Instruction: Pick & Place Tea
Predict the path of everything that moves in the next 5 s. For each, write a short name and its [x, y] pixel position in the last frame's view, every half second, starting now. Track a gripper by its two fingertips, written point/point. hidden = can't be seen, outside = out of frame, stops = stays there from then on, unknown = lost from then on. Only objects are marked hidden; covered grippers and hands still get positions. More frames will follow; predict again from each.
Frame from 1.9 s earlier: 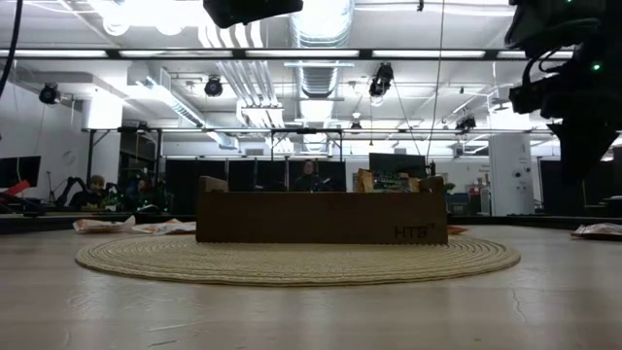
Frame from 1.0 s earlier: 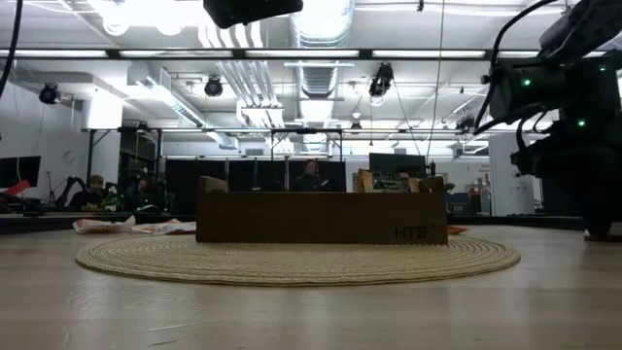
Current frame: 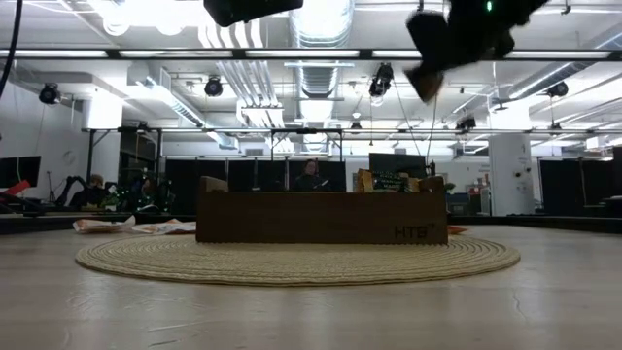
yellow mango tea packet: [426, 82] [398, 14] [388, 6] [378, 2] [375, 2] [375, 6] [376, 9] [371, 29] [366, 52] [361, 70] [361, 73]
robot's left gripper: outside outside [362, 2]/outside [368, 20]/[388, 19] [370, 8]/[385, 7] [378, 11]/[378, 11] [371, 21]/[371, 21] [338, 72]/[338, 72] [335, 77]/[335, 77] stops
robot's right gripper: [415, 71]/[416, 71] outside outside outside outside outside outside [387, 2]/outside [370, 18]/[368, 23] [343, 60]/[348, 54] [342, 61]/[344, 59]

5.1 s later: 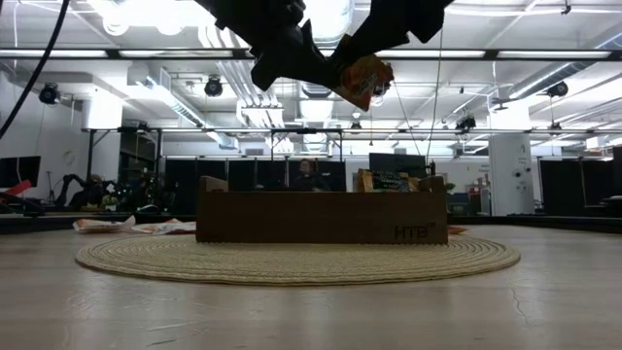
yellow mango tea packet: [361, 73] [361, 73] [361, 73] [361, 74] [387, 60] [422, 41] [434, 29] [421, 64] [397, 115] [388, 153] [393, 167]
robot's left gripper: [335, 81]/[335, 81] [333, 80]/[333, 80] [333, 80]/[333, 80] [329, 72]/[332, 82] [316, 37]/[322, 44] [288, 25]/[293, 28] [269, 17]/[275, 17] stops
robot's right gripper: [342, 60]/[343, 59] [342, 57]/[342, 57] [342, 57]/[342, 57] [343, 56]/[343, 56] [381, 44]/[381, 44] [419, 23]/[419, 23] [437, 18]/[437, 18] [420, 46]/[420, 46] [396, 101]/[396, 101] [384, 133]/[384, 133] [386, 142]/[383, 145]

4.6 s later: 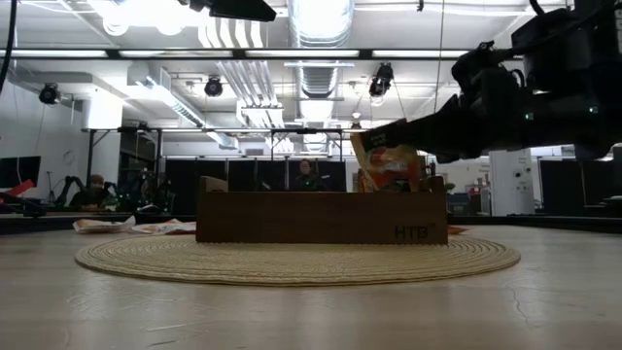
yellow mango tea packet: [387, 160] [394, 169] [401, 178] [399, 177] [397, 176] [396, 179] [400, 185] [403, 191] stops
robot's right gripper: [384, 141]/[384, 141] [386, 135]/[382, 139] [411, 94]/[401, 103] [436, 114]/[436, 123] [413, 141]/[409, 147] [393, 181]/[393, 181] [395, 179]/[395, 179] [405, 191]/[405, 191] [405, 192]/[405, 192] [413, 174]/[403, 178] [422, 137]/[412, 138]

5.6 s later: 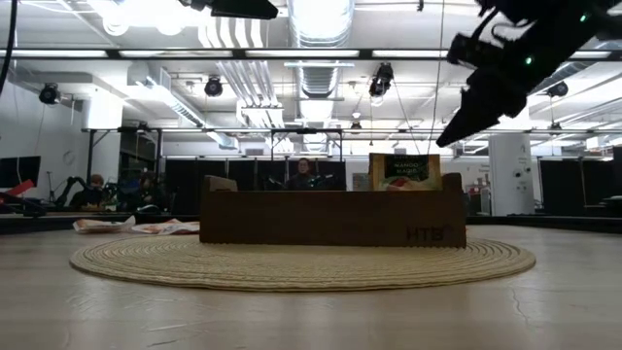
robot's left gripper: [269, 11]/[275, 10] [271, 10]/[276, 9] [271, 10]/[276, 8] [271, 10]/[276, 8] [271, 9]/[276, 8] [271, 8]/[277, 6] [271, 8]/[277, 6] [271, 8]/[277, 6] [271, 8]/[277, 6] [273, 0]/outside outside
robot's right gripper: [438, 146]/[440, 144] [431, 181]/[440, 186] [431, 224]/[442, 225] [418, 232]/[420, 232] [411, 191]/[411, 191] [414, 162]/[414, 163] [439, 183]/[443, 184] [449, 236]/[458, 234] [458, 224]/[458, 224] [428, 138]/[428, 138] [410, 68]/[411, 68]

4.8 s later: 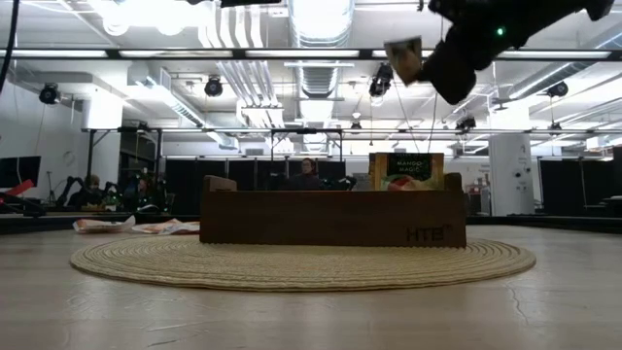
orange fruit tea packet: [405, 60] [377, 43] [354, 27] [349, 19] [344, 18] [328, 50] [314, 79] [315, 76] [315, 75] [318, 75] [345, 84]
robot's left gripper: outside outside outside [345, 5]/outside [354, 12]/[354, 12] [327, 76]/[327, 76] [319, 81]/[319, 81] [327, 77]/[327, 78] [327, 78]/[327, 78] [327, 73]/[327, 76] [327, 66]/[329, 80]
robot's right gripper: [417, 76]/[418, 76] [387, 63]/[387, 63] [362, 47]/[362, 47] [355, 37]/[355, 36] [353, 33]/[359, 27] [352, 29]/[368, 7] [340, 63]/[341, 54] [334, 77]/[336, 67] [335, 76]/[335, 76] [335, 75]/[335, 75] [345, 70]/[345, 70]

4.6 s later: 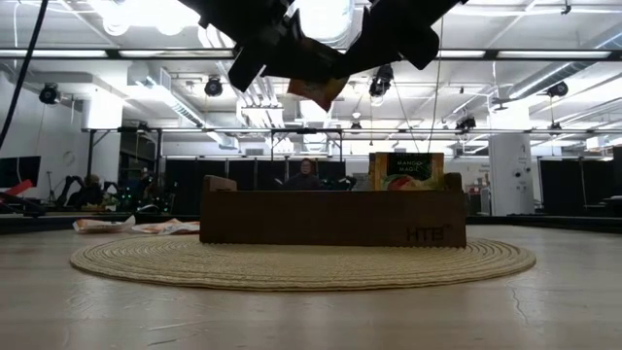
orange fruit tea packet: [319, 75] [352, 86] [385, 97] [405, 120] [406, 154] [419, 168] [421, 168] [419, 175] [417, 181] stops
robot's left gripper: [327, 71]/[327, 77] [327, 66]/[328, 81] [304, 61]/[310, 79] [304, 59]/[310, 77] [304, 59]/[310, 77] [304, 59]/[310, 78] [304, 59]/[310, 78] [304, 59]/[310, 78] [304, 59]/[310, 78] [300, 57]/[307, 76] [292, 36]/[300, 46]
robot's right gripper: [335, 75]/[335, 75] [354, 71]/[354, 71] [410, 86]/[410, 86] [424, 101]/[424, 101] [419, 148]/[419, 148] [434, 164]/[434, 164] [444, 170]/[444, 170] [436, 168]/[431, 168] [428, 134]/[422, 132] [430, 119]/[424, 120] [422, 170]/[422, 170]

